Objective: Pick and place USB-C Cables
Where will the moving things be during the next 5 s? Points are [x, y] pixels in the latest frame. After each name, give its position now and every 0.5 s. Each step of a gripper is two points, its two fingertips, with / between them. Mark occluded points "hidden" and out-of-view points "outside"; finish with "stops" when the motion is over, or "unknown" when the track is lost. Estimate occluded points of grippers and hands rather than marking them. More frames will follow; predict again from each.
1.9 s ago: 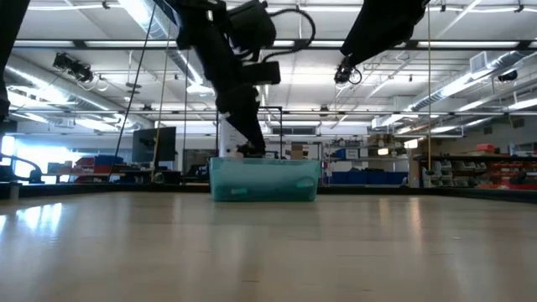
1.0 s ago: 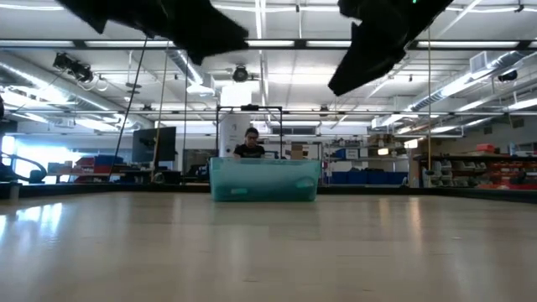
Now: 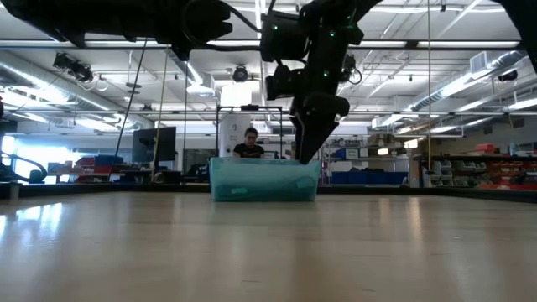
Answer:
translucent teal plastic bin: [264, 179] [270, 179] [276, 180] [282, 180] [284, 180] [286, 180] [289, 180] [290, 180] stops
robot's right gripper: [302, 163]/[297, 160] [317, 172]/[312, 171] [327, 171]/[319, 170] [328, 171]/[327, 171] [338, 171]/[337, 171] [347, 171]/[347, 171] [349, 171]/[349, 171] [353, 171]/[352, 171] [353, 171]/[352, 171] [356, 171]/[351, 171] [331, 117]/[326, 120]

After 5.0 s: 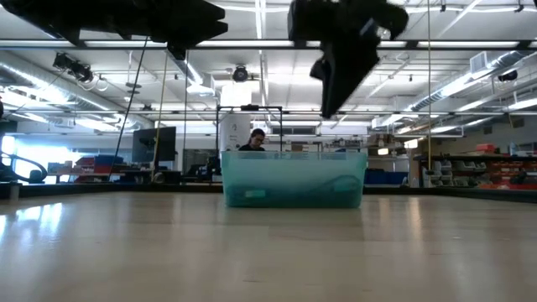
robot's left gripper: [226, 27]/[222, 14] [217, 31]/[212, 18] [190, 37]/[189, 36] [160, 55]/[160, 55] [147, 50]/[147, 50] [142, 50]/[142, 50] [135, 47]/[135, 47] [134, 51]/[134, 51] [134, 52]/[134, 51] [133, 59]/[132, 59] [132, 65]/[131, 65]
robot's right gripper: [331, 117]/[326, 120] [322, 31]/[321, 33] [356, 43]/[356, 43] [386, 50]/[386, 50] [402, 71]/[402, 71] [413, 74]/[413, 74] [422, 76]/[422, 76] [422, 73]/[422, 73] [424, 69]/[424, 69] [421, 76]/[421, 76] [417, 87]/[416, 87]

